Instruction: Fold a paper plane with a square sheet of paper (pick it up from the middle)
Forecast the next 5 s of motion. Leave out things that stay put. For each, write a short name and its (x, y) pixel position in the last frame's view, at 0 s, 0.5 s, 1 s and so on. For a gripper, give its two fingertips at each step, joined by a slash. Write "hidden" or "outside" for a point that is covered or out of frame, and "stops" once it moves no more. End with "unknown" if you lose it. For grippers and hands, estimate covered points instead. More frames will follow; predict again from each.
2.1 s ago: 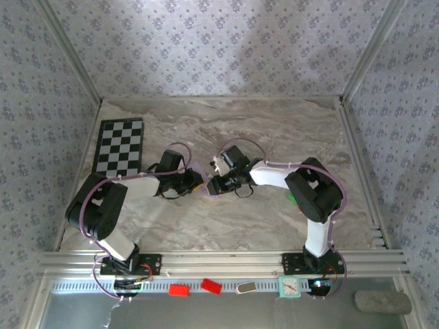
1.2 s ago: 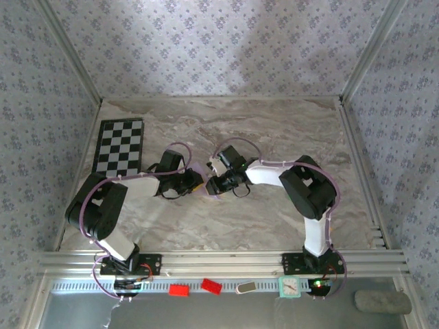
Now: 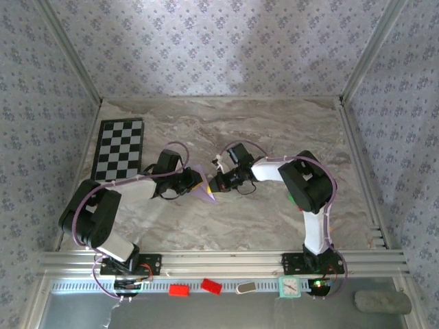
robot's left gripper: (200, 183)/(202, 181) (201, 184)/(203, 182) (200, 187)/(203, 184) (195, 189)/(203, 183) (195, 189)/(205, 183) (195, 191)/(206, 183) (195, 191)/(206, 183) (195, 186)/(208, 178) (204, 182)/(209, 178) (208, 183)/(210, 182) (208, 185)/(210, 183)

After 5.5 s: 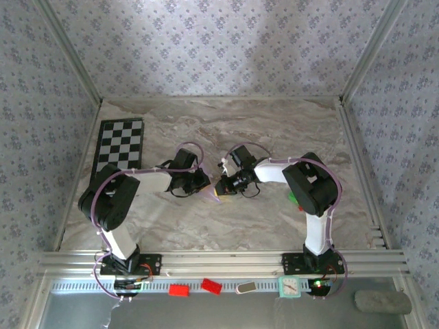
robot's left gripper: (207, 185)/(209, 184) (206, 185)/(207, 184) (206, 185)/(207, 184) (206, 185)/(207, 184) (206, 185)/(207, 184) (207, 185)/(207, 185) (207, 185)/(208, 184) (207, 185)/(208, 184) (200, 178)/(203, 176) (197, 174)/(199, 173) (195, 177)/(197, 175)
robot's right gripper: (216, 194)/(217, 194) (218, 188)/(220, 188) (213, 196)/(213, 195) (214, 197)/(215, 197) (216, 197)/(217, 197) (224, 203)/(225, 203) (215, 192)/(215, 192) stops

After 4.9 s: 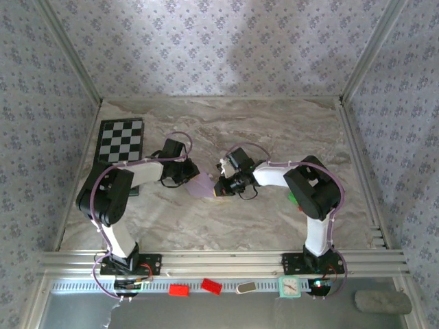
robot's left gripper: (196, 175)/(197, 174) (194, 176)/(196, 175) (190, 174)/(192, 173) (178, 169)/(180, 168) (197, 170)/(198, 169) (209, 185)/(210, 184) (210, 185)/(211, 184) (200, 180)/(201, 180) (187, 173)/(188, 173) (179, 162)/(180, 161) (197, 179)/(198, 179)

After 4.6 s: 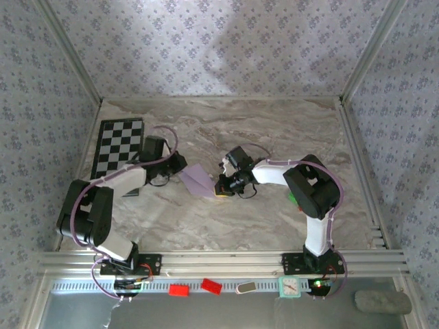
robot's left gripper: (185, 164)/(186, 164) (197, 181)/(197, 180) (197, 179)/(197, 179) (197, 179)/(197, 179) (197, 180)/(197, 180) (197, 180)/(197, 180) (196, 176)/(200, 173) (180, 179)/(190, 169) (183, 185)/(192, 174) (191, 183)/(196, 175) (197, 182)/(202, 175)
robot's right gripper: (217, 195)/(218, 195) (217, 195)/(217, 195) (208, 188)/(208, 188) (205, 183)/(205, 183) (208, 187)/(208, 187) (222, 196)/(222, 196) (225, 193)/(227, 193) (210, 175)/(215, 175) (206, 178)/(212, 178) (208, 178)/(213, 179) (214, 181)/(219, 182)

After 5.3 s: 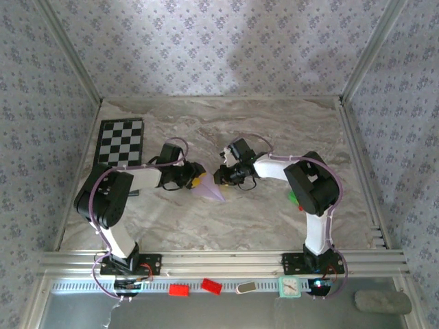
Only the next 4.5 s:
purple folded paper: (204, 183) (204, 183) (205, 183) (205, 182) (205, 183) (204, 183) (203, 182) (189, 179) (172, 174) hidden
robot's left gripper: (201, 180)/(206, 174) (200, 181)/(204, 174) (198, 185)/(204, 178) (205, 179)/(208, 175) (199, 185)/(205, 179) (204, 183)/(208, 178) (208, 181)/(209, 180) (198, 171)/(198, 171) (178, 166)/(178, 166) (183, 169)/(183, 169)
robot's right gripper: (215, 182)/(218, 182) (216, 181)/(218, 182) (216, 182)/(218, 183) (216, 183)/(217, 184) (216, 184)/(217, 184) (216, 184)/(217, 184) (215, 184)/(218, 184) (231, 159)/(240, 159) (255, 152)/(266, 153) (257, 155)/(268, 157)

